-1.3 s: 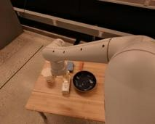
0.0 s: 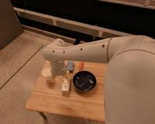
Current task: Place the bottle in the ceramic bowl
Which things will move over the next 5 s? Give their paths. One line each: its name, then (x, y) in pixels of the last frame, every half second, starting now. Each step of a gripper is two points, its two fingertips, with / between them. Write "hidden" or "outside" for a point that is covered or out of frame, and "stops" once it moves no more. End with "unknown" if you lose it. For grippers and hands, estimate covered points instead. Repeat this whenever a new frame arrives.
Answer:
robot's right gripper: (54, 82)/(69, 80) (54, 82)/(69, 80) (55, 80)/(70, 78) (57, 80)/(72, 80) (58, 76)/(71, 75) (58, 78)/(72, 77) (59, 77)/(72, 76) (60, 76)/(73, 76) (59, 77)/(71, 76) (58, 80)/(70, 79) (61, 80)/(68, 79)

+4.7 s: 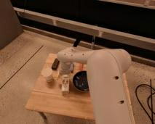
small white bottle: (65, 84) (64, 85) (64, 85) (63, 84) (65, 81) (70, 80) (79, 82) (88, 84) stops
robot's right gripper: (58, 80)/(70, 79) (63, 80)/(66, 80) (64, 80)/(65, 80) (64, 78)/(65, 77) (66, 74)/(67, 74) (75, 73)/(76, 73) (87, 79)/(88, 79) (81, 79)/(87, 80) stops

